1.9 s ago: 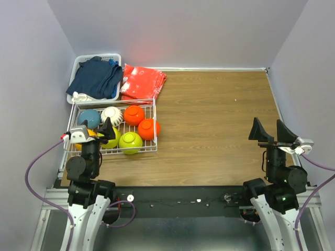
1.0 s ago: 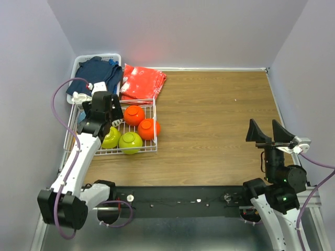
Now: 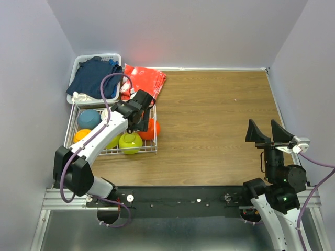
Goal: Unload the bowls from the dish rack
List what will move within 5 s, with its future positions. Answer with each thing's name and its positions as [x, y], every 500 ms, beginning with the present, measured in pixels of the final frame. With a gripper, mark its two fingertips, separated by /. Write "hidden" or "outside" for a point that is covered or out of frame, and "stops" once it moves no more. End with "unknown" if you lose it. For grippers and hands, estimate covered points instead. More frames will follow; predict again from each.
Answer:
robot's left gripper: [120, 127]/[139, 129] [124, 131]/[142, 136] [127, 134]/[144, 140] [125, 136]/[142, 142] [124, 135]/[141, 142] [124, 133]/[141, 139] [122, 134]/[140, 137] [117, 135]/[135, 134] [122, 134]/[139, 132] [124, 124]/[140, 119] [133, 124]/[146, 119]
robot's right gripper: [252, 119]/[272, 119] [251, 119]/[272, 119] [251, 119]/[272, 119] [251, 119]/[272, 119] [251, 119]/[272, 119] [251, 119]/[272, 119] [251, 119]/[272, 119] [251, 119]/[271, 119] [236, 112]/[255, 110] [204, 116]/[217, 112] [203, 120]/[215, 113]

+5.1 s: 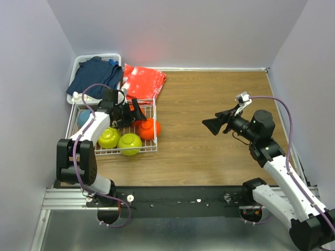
robot's left gripper: [133, 124]/[146, 119] [132, 127]/[144, 122] [135, 129]/[146, 123] [135, 128]/[145, 120] [137, 126]/[146, 119] [137, 128]/[147, 121] [139, 129]/[149, 122] [140, 129]/[150, 121] [139, 128]/[149, 121] stops

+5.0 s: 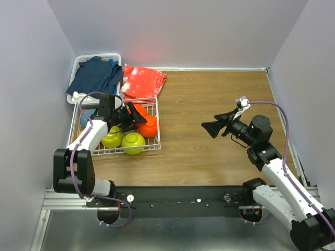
orange-red bowl: [149, 127] [143, 123] [141, 120] [148, 112] [166, 106] [179, 112] [192, 125] [195, 126] [196, 127] [197, 128] [200, 121]
robot's left gripper: [138, 126]/[147, 120] [133, 122]/[143, 117] [130, 119]/[140, 116] [132, 112]/[143, 110] [153, 102]/[165, 108] [172, 112]/[181, 123] [189, 123]/[195, 133] [195, 128]/[197, 135] [196, 129]/[197, 136] [199, 131]/[199, 137] [193, 125]/[196, 135]
robot's right gripper: [202, 123]/[214, 116] [202, 123]/[213, 116] [197, 126]/[206, 120] [195, 123]/[203, 117] [196, 118]/[206, 113] [205, 108]/[220, 108] [204, 115]/[220, 116] [200, 116]/[216, 117] [201, 127]/[211, 127] [204, 128]/[204, 128] [207, 120]/[207, 120]

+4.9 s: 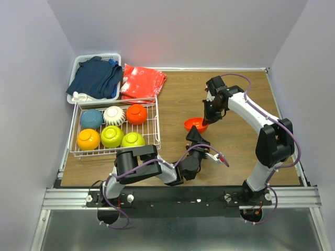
orange-red bowl: [196, 125] [217, 103] [226, 102] [229, 102] stops
robot's left gripper: [194, 126]/[196, 136] [187, 123]/[198, 134] [182, 121]/[196, 133] [153, 116]/[171, 122] [136, 115]/[154, 120] [123, 109]/[138, 118] [127, 105]/[138, 118] [131, 107]/[140, 122] [133, 109]/[141, 124] [133, 109]/[141, 123] [134, 109]/[141, 121]
robot's right gripper: [205, 124]/[205, 124] [227, 105]/[227, 105] [239, 103]/[239, 103] [232, 106]/[241, 111] [229, 96]/[243, 104] [212, 104]/[226, 108] [203, 109]/[218, 109] stops

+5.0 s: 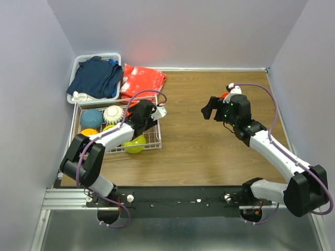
lime green bowl: [134, 142] [138, 136] [138, 136] [137, 137] [137, 138] [137, 138] [137, 138] [136, 138] [135, 138] [134, 139] [131, 139]
robot's left gripper: [134, 109]/[141, 121] [133, 109]/[137, 115] [130, 106]/[139, 117] [129, 108]/[140, 121] [131, 105]/[143, 117] [132, 102]/[143, 114] [130, 106]/[139, 121] [131, 105]/[139, 120] [133, 107]/[138, 122] stops
robot's right gripper: [202, 109]/[218, 110] [202, 109]/[218, 109] [202, 109]/[218, 109] [202, 109]/[218, 109] [202, 109]/[218, 109] [202, 110]/[218, 110] [201, 110]/[217, 110] [198, 113]/[213, 111] [196, 113]/[212, 112] [196, 114]/[211, 112] [194, 116]/[209, 114]

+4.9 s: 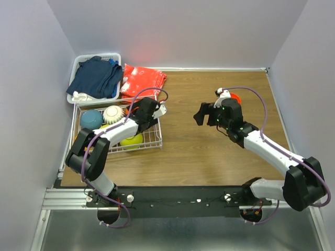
orange-red bowl: [136, 111] [136, 111] [135, 113] [134, 114] [133, 109] [135, 101] [143, 97] [158, 98] [166, 100] [175, 98] [216, 90]
robot's left gripper: [132, 109]/[140, 123] [132, 110]/[139, 121] [132, 112]/[139, 123] [131, 113]/[138, 124] [129, 108]/[137, 119] [126, 103]/[138, 112] [136, 100]/[150, 105] [153, 102]/[165, 106] [158, 103]/[168, 106] [142, 103]/[158, 108] [121, 110]/[140, 115]
robot's right gripper: [194, 116]/[210, 114] [193, 118]/[208, 116] [193, 118]/[208, 116] [192, 117]/[207, 115] [192, 116]/[207, 113] [189, 114]/[203, 111] [178, 107]/[188, 104] [171, 101]/[177, 100] [169, 100]/[170, 100] [181, 98]/[181, 98] [229, 90]/[229, 90]

